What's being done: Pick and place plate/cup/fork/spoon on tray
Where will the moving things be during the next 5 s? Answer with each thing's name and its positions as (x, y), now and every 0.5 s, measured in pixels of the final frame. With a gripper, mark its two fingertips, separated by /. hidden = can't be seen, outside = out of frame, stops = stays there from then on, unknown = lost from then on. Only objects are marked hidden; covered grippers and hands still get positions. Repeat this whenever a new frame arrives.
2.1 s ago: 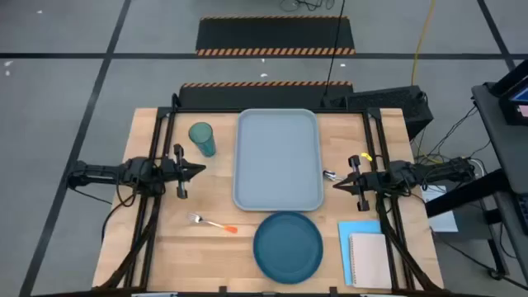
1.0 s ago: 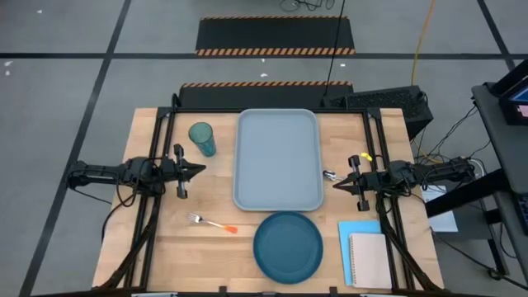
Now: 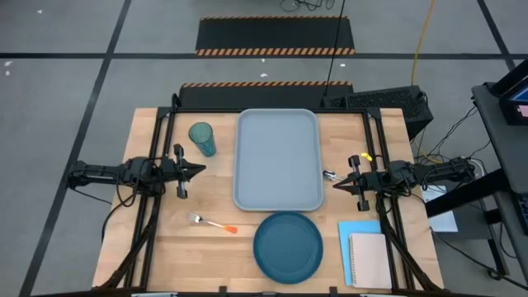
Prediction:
robot's left gripper: (206, 168)/(206, 169) (206, 168)/(206, 169) (206, 168)/(206, 169) (206, 168)/(206, 169) (206, 168)/(206, 169) (206, 167)/(206, 168) (205, 167)/(205, 168) (204, 165)/(204, 166) (208, 171)/(208, 172) (219, 177)/(219, 178) (228, 180)/(228, 181)
robot's right gripper: (332, 189)/(332, 189) (332, 189)/(332, 189) (332, 189)/(332, 189) (334, 187)/(334, 187) (343, 179)/(343, 179) (347, 167)/(347, 167) (313, 169)/(313, 167) (296, 196)/(296, 195) (292, 215)/(292, 214) (291, 218)/(291, 216) (287, 219)/(287, 217)

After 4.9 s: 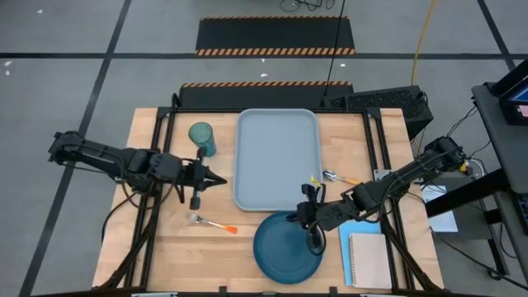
teal translucent cup: (202, 139) (202, 139) (202, 139) (202, 139) (202, 139) (202, 139) (202, 139) hidden (233, 126) (249, 119) (248, 117)
robot's left gripper: (227, 181)/(227, 182) (222, 167)/(222, 168) (204, 153)/(207, 159) (202, 134)/(207, 147) (198, 130)/(204, 142) (201, 136)/(206, 148) (204, 143)/(205, 147) (211, 144)/(211, 145) (226, 132)/(226, 132) (247, 126)/(246, 127) (245, 122)/(245, 123)

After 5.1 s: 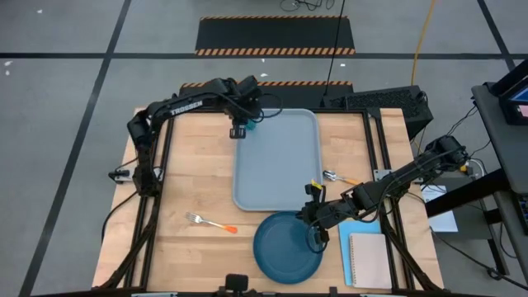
robot's left gripper: (244, 122)/(244, 122) (244, 117)/(244, 118) (244, 118)/(244, 120) (249, 115)/(250, 120) (244, 114)/(245, 121) (244, 166)/(243, 174) (247, 212)/(245, 220) (242, 228)/(239, 236) stops
robot's right gripper: (296, 216)/(296, 215) (296, 216)/(296, 215) (296, 216)/(296, 215) (296, 216)/(296, 215) (295, 211)/(295, 209) (299, 224)/(299, 220) (311, 273)/(311, 268) (310, 286)/(308, 278) (308, 280)/(306, 273) (310, 274)/(309, 272) (301, 288)/(301, 288)

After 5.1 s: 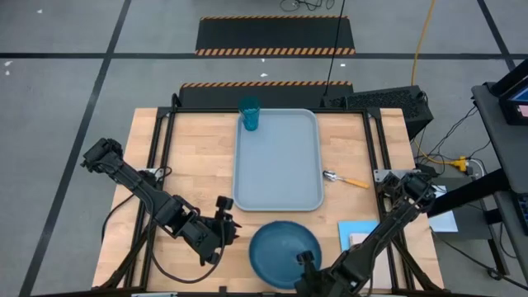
round teal plate: (285, 255) (285, 240) (284, 209) (276, 181) (277, 167) (278, 155) (279, 152) (277, 150) stops
robot's left gripper: (241, 226)/(238, 235) (227, 208)/(226, 217) (222, 194)/(223, 202) (214, 174)/(216, 181) (219, 171)/(220, 179) (218, 167)/(220, 174) (218, 167)/(220, 174) (218, 167)/(220, 174) (218, 167)/(220, 174) (219, 172)/(221, 179) (221, 192)/(221, 199)
robot's right gripper: (299, 289)/(299, 289) (298, 274)/(298, 274) (293, 241)/(293, 241) (282, 212)/(282, 212) (277, 192)/(277, 192) (278, 182)/(278, 182) (277, 178)/(277, 178) (275, 177)/(275, 177) (274, 175)/(274, 173) (267, 182)/(267, 180) (272, 203)/(272, 201)

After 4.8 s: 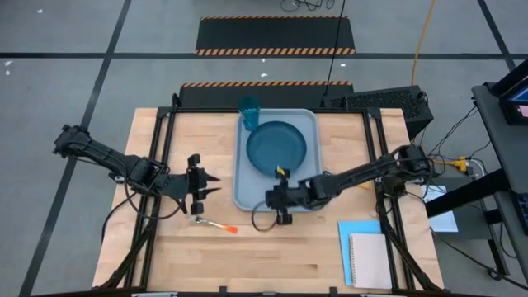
fork with orange handle: (213, 224) (213, 224) (213, 224) (217, 218) (222, 213) (226, 209) (232, 208) (238, 206) (243, 201) (248, 196) (248, 197)
robot's left gripper: (220, 181)/(221, 189) (215, 214)/(214, 221) (206, 220)/(205, 227) (206, 218)/(205, 225) (208, 215)/(208, 216) (222, 207)/(222, 208) (226, 207)/(226, 207) (235, 205)/(235, 205) (245, 195)/(245, 195) stops
robot's right gripper: (269, 196)/(269, 195) (277, 207)/(277, 206) (278, 211)/(278, 210) (279, 219)/(279, 217) (266, 213)/(266, 212) (250, 205)/(250, 202) (242, 210)/(243, 200) (239, 212)/(241, 203) (245, 204)/(247, 195) (246, 200)/(248, 193) (246, 199)/(246, 198)

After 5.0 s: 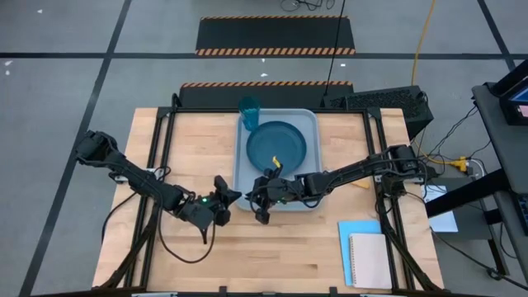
fork with orange handle: (248, 197) (249, 197) (250, 196) (252, 195) (262, 184) (266, 181) (275, 181) (280, 186) (285, 188) stops
robot's left gripper: (241, 194)/(241, 194) (244, 194)/(244, 194) (243, 193)/(243, 193) (244, 191)/(243, 195) (241, 188)/(243, 199) (227, 163)/(232, 174) (235, 172)/(238, 180) (238, 176)/(242, 182) (249, 176)/(253, 182) (253, 177)/(257, 182) (258, 178)/(261, 182)
robot's right gripper: (246, 199)/(246, 198) (246, 203)/(247, 197) (245, 199)/(245, 196) (248, 194)/(248, 194) (264, 181)/(264, 181) (266, 177)/(266, 177) (281, 172)/(281, 172) (278, 179)/(278, 179) stops

